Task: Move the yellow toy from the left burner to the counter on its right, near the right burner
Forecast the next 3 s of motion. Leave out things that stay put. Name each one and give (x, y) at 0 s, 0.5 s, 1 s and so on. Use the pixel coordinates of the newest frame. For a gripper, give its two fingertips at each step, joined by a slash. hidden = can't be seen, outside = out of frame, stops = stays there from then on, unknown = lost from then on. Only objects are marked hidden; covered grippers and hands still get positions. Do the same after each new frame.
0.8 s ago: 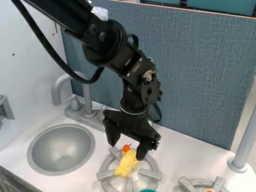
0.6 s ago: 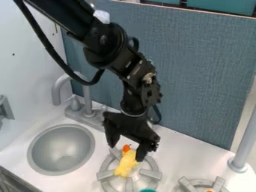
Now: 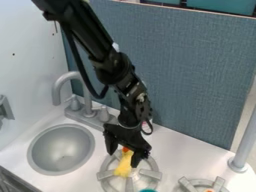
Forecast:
yellow toy chicken: (127, 162) (128, 161) (134, 157) (140, 152) (150, 155) (161, 161) (171, 166)
black robot gripper: (111, 154)/(134, 167) (118, 158)/(138, 170) (128, 155)/(141, 163) (138, 152)/(145, 157) (147, 155)/(154, 161) (156, 160)/(164, 168) (164, 166)/(175, 174)

